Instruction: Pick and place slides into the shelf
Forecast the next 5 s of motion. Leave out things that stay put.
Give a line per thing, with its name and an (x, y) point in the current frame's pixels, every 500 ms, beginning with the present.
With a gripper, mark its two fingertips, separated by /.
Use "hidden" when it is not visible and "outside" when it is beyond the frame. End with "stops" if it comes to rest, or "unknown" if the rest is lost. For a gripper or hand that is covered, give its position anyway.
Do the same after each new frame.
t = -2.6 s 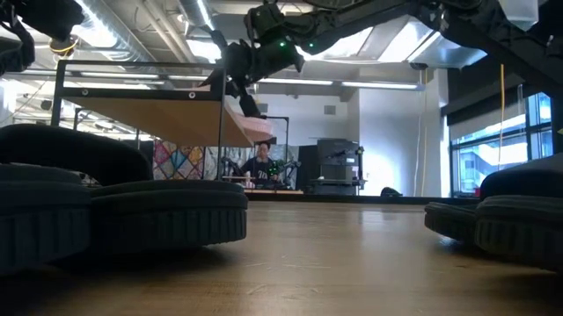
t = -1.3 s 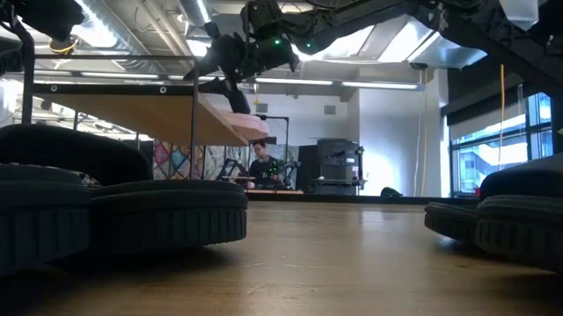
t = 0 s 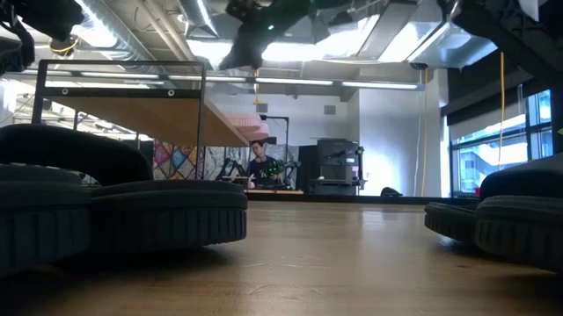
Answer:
robot's right gripper: (224, 68)/(227, 61) (271, 116)/(263, 112) (280, 136)/(273, 127) (294, 136)/(292, 129) (296, 136)/(295, 131) (278, 121)/(279, 114) (271, 124)/(266, 103) (264, 122)/(256, 100) (252, 135)/(246, 111) (252, 131)/(248, 115) (254, 127)/(252, 120)

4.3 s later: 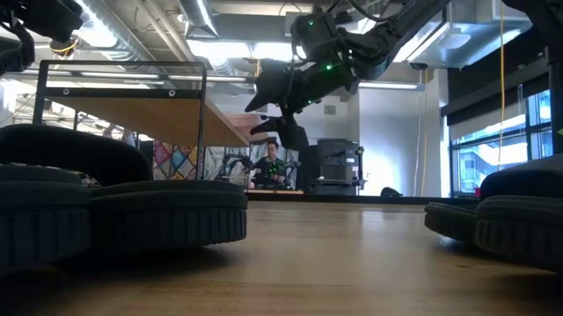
robot's right gripper: (252, 132)/(247, 112) (251, 128)/(249, 118) (256, 126)/(255, 120) (256, 124)/(256, 118) (260, 125)/(259, 119) (258, 124)/(257, 119) (261, 125)/(260, 118) (263, 126)/(261, 116) (263, 126)/(262, 116) (262, 130)/(259, 110) (263, 123)/(261, 102)

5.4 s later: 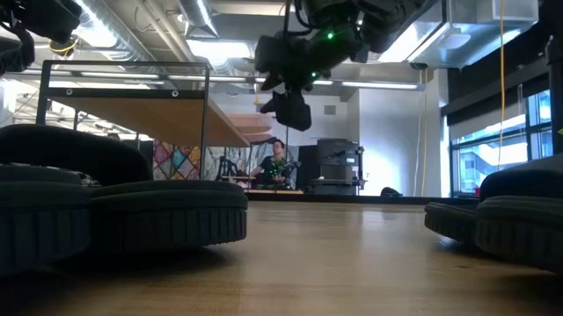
black slide sandal: (519, 209) (519, 209) (519, 209) (519, 209) (519, 209) (519, 209) (519, 209) (519, 209) (514, 209) (486, 209) (435, 196)
robot's right gripper: (262, 109)/(261, 89) (254, 81)/(260, 65) (255, 83)/(261, 68) (245, 46)/(258, 46) (289, 65)/(296, 71) (462, 85)/(441, 93) (536, 102)/(496, 101) outside/(541, 125) outside/(535, 176) (514, 168)/(487, 162) (423, 147)/(423, 147)

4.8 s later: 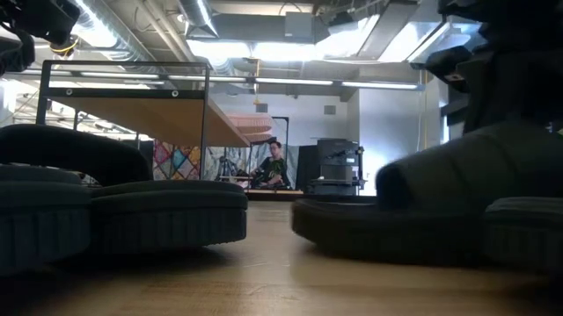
black slide sandal: (461, 205) (396, 183) (337, 162) (325, 173) (313, 185) (309, 190) stops
robot's right gripper: (461, 164)/(459, 164) (380, 140)/(380, 139) (335, 134)/(335, 134) (320, 141)/(320, 141) (312, 178)/(312, 178) (308, 179)/(307, 177) (310, 181)/(307, 172) (316, 184)/(314, 172) (340, 193)/(338, 182) (335, 184)/(336, 178) (342, 187)/(342, 183)

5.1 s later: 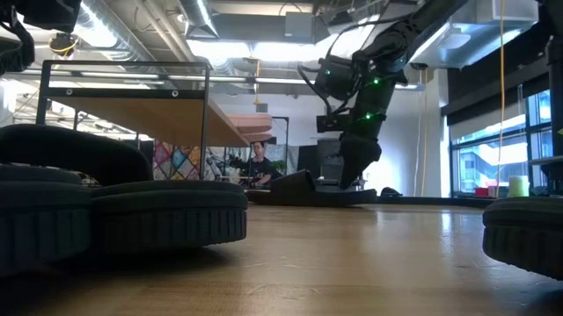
black slide sandal: (310, 192) (311, 191) (303, 190) (301, 188) (300, 187) (301, 192) (301, 192) (301, 192) (301, 192) (301, 192) (296, 192)
robot's right gripper: (343, 189)/(343, 185) (344, 203)/(343, 201) (329, 189)/(329, 189) (322, 182)/(322, 182) (325, 183)/(325, 182) (325, 183)/(325, 181) (337, 170)/(339, 169) (385, 178)/(386, 177) (372, 183)/(373, 182) (365, 183)/(365, 182) (359, 196)/(360, 196)

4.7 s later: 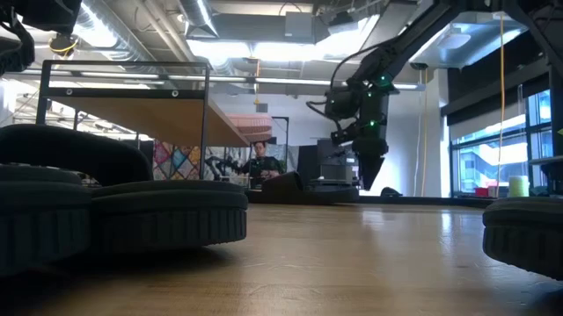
black slide sandal: (301, 192) (292, 192) (291, 192) stops
robot's right gripper: (366, 190)/(367, 190) (350, 194)/(351, 193) (345, 193)/(349, 193) (360, 184)/(364, 184) (345, 173)/(355, 173) (327, 168)/(346, 174) (331, 172)/(352, 179) (328, 182)/(349, 189) (325, 191)/(347, 198) (321, 190)/(342, 197) (319, 189)/(340, 196)

